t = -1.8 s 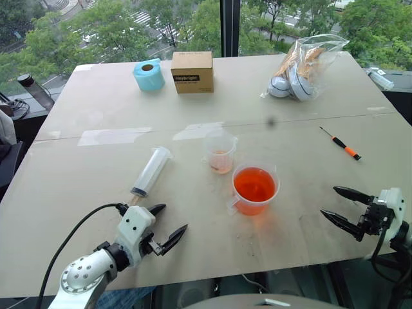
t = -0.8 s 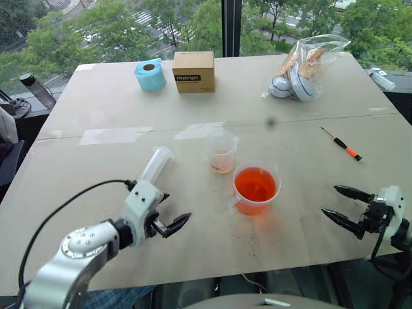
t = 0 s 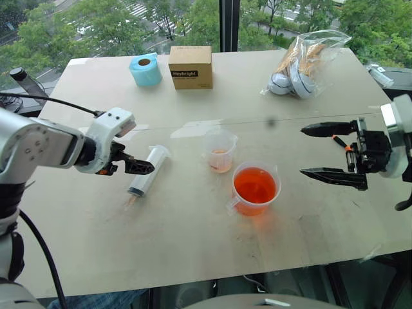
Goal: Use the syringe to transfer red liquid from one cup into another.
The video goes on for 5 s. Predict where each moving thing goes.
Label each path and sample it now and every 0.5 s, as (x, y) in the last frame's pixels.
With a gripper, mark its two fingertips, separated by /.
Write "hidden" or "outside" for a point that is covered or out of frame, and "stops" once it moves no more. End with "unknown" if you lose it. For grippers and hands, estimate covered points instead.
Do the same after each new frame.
clear plastic syringe: (148, 172) (149, 171) (149, 170) (146, 169) (141, 123) (232, 89) (276, 138) (273, 145) (273, 148) (274, 150) (274, 152)
left gripper: (150, 164)/(154, 169) (152, 157)/(157, 165) (154, 154)/(160, 164) (153, 155)/(160, 164) (149, 111)/(156, 117) (233, 73)/(245, 86) (278, 126)/(286, 146) (277, 132)/(285, 153) (277, 136)/(285, 156) (277, 138)/(285, 158) (278, 140)/(285, 160)
right gripper: (300, 130)/(299, 170) (287, 132)/(287, 177) (278, 133)/(279, 180) (278, 133)/(277, 179) (281, 131)/(280, 176) (326, 65)/(322, 97) (323, 62)/(316, 100) (290, 94)/(283, 135) (282, 111)/(281, 142) (282, 111)/(281, 132) (283, 110)/(283, 124)

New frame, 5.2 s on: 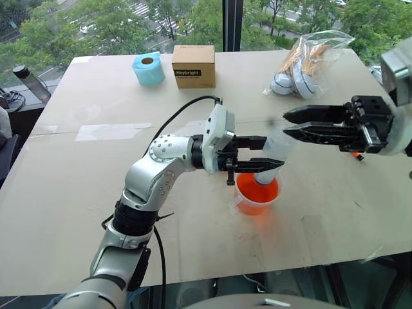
clear plastic syringe: (274, 154) (274, 154) (274, 156) (274, 154) (275, 153) (277, 152) (278, 151) (267, 117) (242, 84) (224, 89) (229, 93)
left gripper: (278, 142)/(285, 163) (278, 143)/(285, 164) (278, 144)/(284, 165) (277, 142)/(285, 162) (277, 143)/(284, 163) (277, 145)/(284, 165) (278, 145)/(285, 164) (265, 112)/(274, 131) (241, 80)/(252, 98) (224, 85)/(234, 98) (229, 89)/(238, 102)
right gripper: (283, 115)/(283, 130) (279, 120)/(279, 152) (281, 126)/(280, 148) (281, 122)/(280, 144) (285, 110)/(284, 131) (290, 98)/(288, 118) (296, 82)/(296, 108) (305, 56)/(307, 72) (294, 31)/(291, 41) (250, 23)/(234, 44) (231, 48)/(220, 62)

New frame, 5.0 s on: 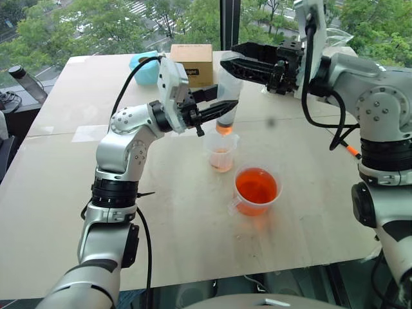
clear plastic syringe: (229, 93) (231, 98) (227, 106) (225, 108) (226, 102) (227, 100) (226, 104) (223, 108) (223, 98) (223, 88) (223, 88)
left gripper: (229, 89)/(238, 102) (231, 91)/(241, 104) (227, 97)/(236, 110) (226, 98)/(235, 111) (226, 91)/(237, 104) (227, 90)/(237, 103) (227, 93)/(237, 106) (223, 98)/(233, 111) (224, 88)/(235, 100) (222, 75)/(234, 89) (223, 74)/(235, 90)
right gripper: (231, 48)/(220, 62) (228, 55)/(220, 70) (224, 69)/(216, 83) (223, 72)/(214, 86) (220, 62)/(210, 77) (217, 63)/(214, 70) (214, 73)/(213, 78) (214, 80)/(213, 85) (232, 48)/(225, 75) (234, 105)/(224, 129) (222, 102)/(213, 117)

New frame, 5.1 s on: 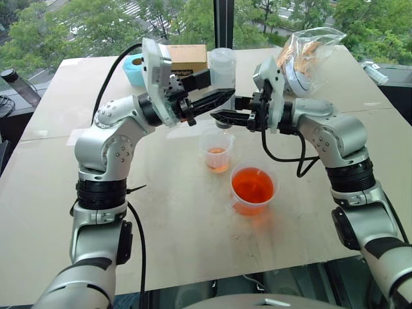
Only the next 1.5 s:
clear plastic syringe: (223, 88) (262, 65) (295, 111) (307, 162)
left gripper: (223, 73)/(235, 90) (188, 62)/(208, 88) (171, 121)/(192, 144) (159, 166)/(181, 187)
right gripper: (220, 102)/(210, 114) (252, 82)/(241, 90) (299, 116)/(289, 130) (328, 152)/(318, 170)

